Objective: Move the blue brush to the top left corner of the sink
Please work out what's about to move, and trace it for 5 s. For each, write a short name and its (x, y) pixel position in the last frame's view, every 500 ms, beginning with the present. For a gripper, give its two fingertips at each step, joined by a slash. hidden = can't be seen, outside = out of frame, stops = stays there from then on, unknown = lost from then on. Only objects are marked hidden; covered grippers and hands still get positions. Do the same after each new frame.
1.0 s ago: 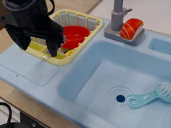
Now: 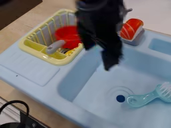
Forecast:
blue dish brush: (153, 96) (153, 96) (153, 96) (153, 96) (152, 95) (148, 94) (130, 83) (109, 70) (80, 57) (51, 59) (35, 59)
black robot gripper: (88, 49)/(107, 70) (125, 71)/(140, 96) (140, 86)/(152, 111) (140, 86)/(152, 110) (142, 92)/(150, 110) (140, 95)/(145, 105) (123, 85)/(131, 94) (101, 75)/(113, 80) (72, 65)/(87, 65) (48, 71)/(62, 67) (33, 72)/(45, 64)

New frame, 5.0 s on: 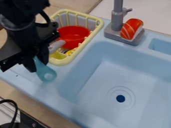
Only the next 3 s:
blue dish brush: (35, 59) (32, 57) (29, 60) (32, 61) stops
black robot gripper: (33, 72)/(45, 64) (32, 69)/(43, 61) (29, 70)/(39, 62) (25, 77)/(46, 59) (27, 69)/(55, 52) (44, 61)/(77, 51) (61, 50)/(91, 51)

